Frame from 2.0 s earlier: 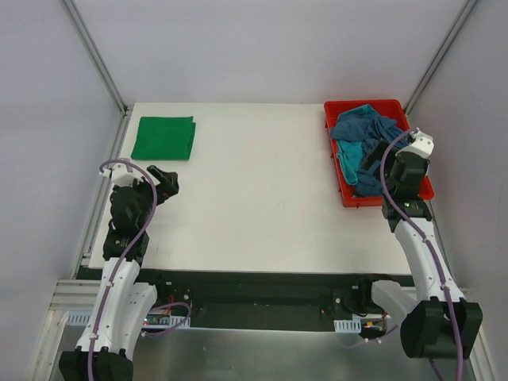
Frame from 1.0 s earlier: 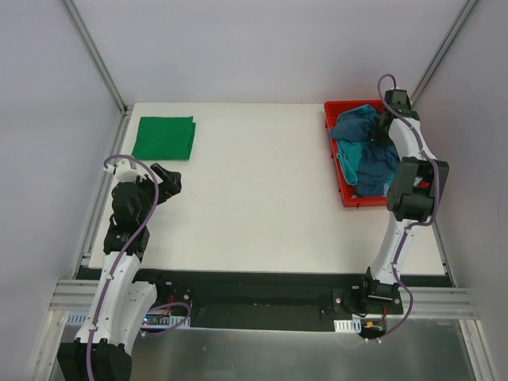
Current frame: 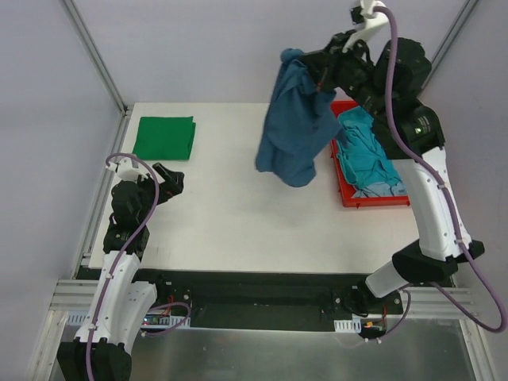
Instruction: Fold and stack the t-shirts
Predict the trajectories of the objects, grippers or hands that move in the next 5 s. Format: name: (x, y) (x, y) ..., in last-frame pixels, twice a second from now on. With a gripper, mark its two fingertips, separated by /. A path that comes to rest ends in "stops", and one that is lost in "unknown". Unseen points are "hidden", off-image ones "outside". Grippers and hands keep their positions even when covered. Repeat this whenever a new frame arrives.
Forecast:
dark blue t-shirt: (296, 124) (246, 165) (277, 192) (277, 193) (276, 193) (274, 195) (261, 188) (242, 168) (244, 161) (251, 133) (264, 103)
robot's left gripper: (157, 182)/(180, 172) (154, 182)/(176, 170) (174, 192)/(192, 176) (216, 187)/(227, 177) (221, 187)/(221, 187) (217, 186)/(218, 185) (201, 155)/(201, 154) (153, 106)/(154, 106) (141, 49)/(142, 49) (191, 25)/(191, 25) (181, 96)/(182, 96)
robot's right gripper: (303, 56)/(303, 56) (292, 123)/(292, 123) (301, 159)/(327, 151) (254, 171)/(277, 162) (253, 182)/(271, 173) (272, 181)/(272, 181) (298, 140)/(298, 140) (347, 102)/(347, 102) (359, 65)/(359, 65) (335, 33)/(335, 33) (339, 116)/(339, 116)

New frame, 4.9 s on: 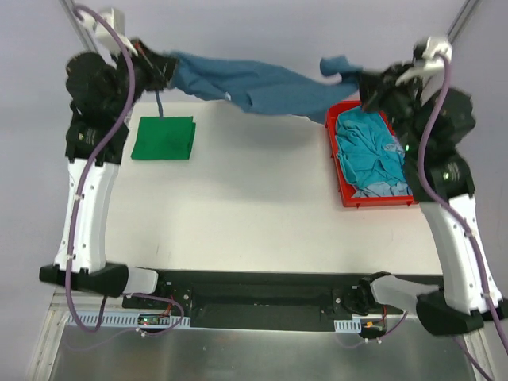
dark blue t-shirt: (266, 87) (258, 166) (250, 190) (248, 192) (245, 196) (240, 205) (239, 210) (239, 209) (239, 209) (238, 210) (237, 206)
robot's left gripper: (177, 56)/(178, 56) (183, 200)/(184, 200) (158, 199)/(184, 185) (187, 207)/(211, 195) (186, 213)/(210, 201) (191, 196)/(214, 184) (165, 195)/(188, 179) (153, 198)/(173, 182) (154, 196)/(172, 181) (165, 186)/(167, 184) (171, 171)/(172, 171)
robot's right gripper: (356, 70)/(356, 70) (299, 235)/(299, 235) (289, 225)/(315, 224) (274, 193)/(299, 191) (269, 219)/(292, 216) (229, 258)/(248, 246) (271, 159)/(295, 156) (278, 142)/(299, 137) (283, 138)/(304, 137) (286, 145)/(304, 144) (308, 157)/(308, 157)

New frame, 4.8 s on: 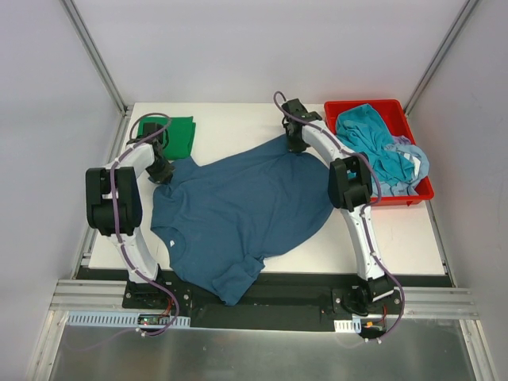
dark blue t-shirt: (237, 211) (237, 195) (237, 183) (237, 183) (235, 182) (230, 182) (229, 183) (230, 183) stops
robot's left gripper: (167, 182)/(167, 181) (179, 140)/(180, 140) (167, 114)/(193, 110) (177, 151)/(203, 143) (191, 198)/(215, 188) (175, 188)/(195, 174) (175, 188)/(196, 174) (180, 200)/(205, 189) (181, 232)/(201, 224) (186, 250)/(203, 244) (191, 263)/(218, 256)
robot's right gripper: (298, 152)/(299, 152) (323, 153)/(323, 153) (308, 128)/(330, 127) (292, 163)/(317, 159) (285, 199)/(310, 196) (270, 207)/(295, 206) (293, 228)/(319, 229) (297, 222)/(323, 223) stops

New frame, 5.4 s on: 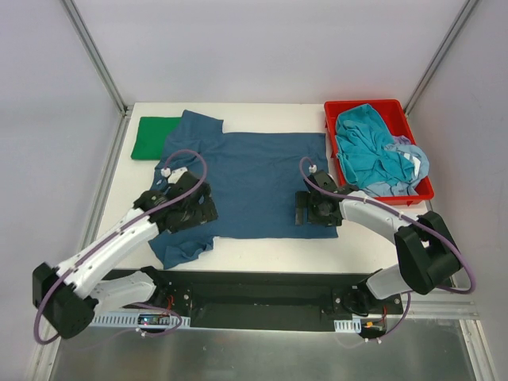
robot's left gripper: (183, 225)/(212, 216) (188, 247)/(216, 241) (204, 283)/(231, 279) (205, 220)/(232, 212) (187, 190)/(212, 181) (189, 179)/(213, 171) (194, 169)/(218, 162) (164, 239)/(190, 224) (166, 264)/(182, 249) (172, 271)/(183, 262) (182, 264)/(183, 264)
robot's right gripper: (299, 223)/(325, 224) (300, 225)/(325, 226) (301, 223)/(326, 224) (300, 219)/(325, 220) (300, 213)/(325, 214) (305, 214)/(330, 216) (306, 210)/(331, 212) (306, 208)/(330, 213) stops

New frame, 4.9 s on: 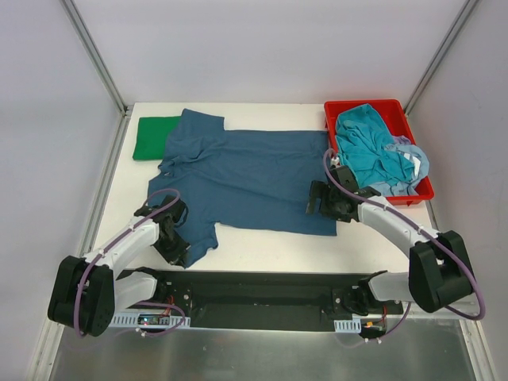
dark blue t-shirt: (233, 183) (233, 183) (233, 183) (233, 183) (233, 192) (233, 198) (235, 194) (236, 187) (236, 180) (236, 177) (236, 175)
robot's left gripper: (182, 264)/(183, 264) (182, 255)/(182, 255) (183, 254)/(183, 253) (188, 254)/(188, 253) (179, 265)/(180, 264) (180, 266)/(181, 266) (187, 233)/(188, 233) (183, 198)/(184, 198) (183, 177)/(184, 177) (190, 162)/(190, 162) (190, 153)/(190, 153)
robot's right gripper: (307, 211)/(332, 217) (320, 220)/(344, 229) (327, 229)/(336, 232) (330, 233)/(330, 233) (334, 242)/(334, 242) (334, 253)/(334, 253) (331, 235)/(331, 235) (330, 219)/(330, 219) (334, 207)/(334, 207) (335, 198)/(335, 198) (335, 193)/(336, 193)

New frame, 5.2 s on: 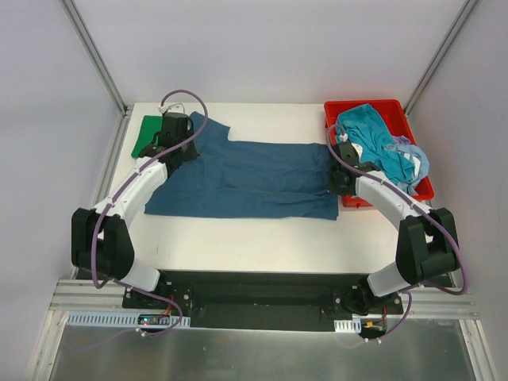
dark blue t-shirt: (236, 175) (236, 175) (236, 175) (236, 175) (236, 175) (236, 179) (237, 191) (238, 204) (238, 211) stops
folded green t-shirt: (165, 139) (165, 139) (165, 139) (165, 139) (165, 139) (166, 140) (166, 146) (166, 152) stops
robot's left gripper: (190, 151)/(193, 150) (179, 153)/(206, 146) (180, 188)/(205, 178) (176, 198)/(199, 187) (178, 191)/(202, 179) (177, 206)/(200, 194) (168, 243)/(190, 226) (166, 246)/(186, 225) (178, 223)/(198, 205) (176, 225)/(197, 207) (168, 234)/(188, 215)
robot's right gripper: (334, 190)/(336, 191) (314, 184)/(340, 190) (296, 201)/(320, 205) (302, 185)/(326, 188) (293, 189)/(317, 191) (294, 209)/(317, 210) (298, 234)/(322, 234) (300, 241)/(324, 241) (288, 235)/(310, 235) (291, 223)/(313, 227) (293, 216)/(316, 218)

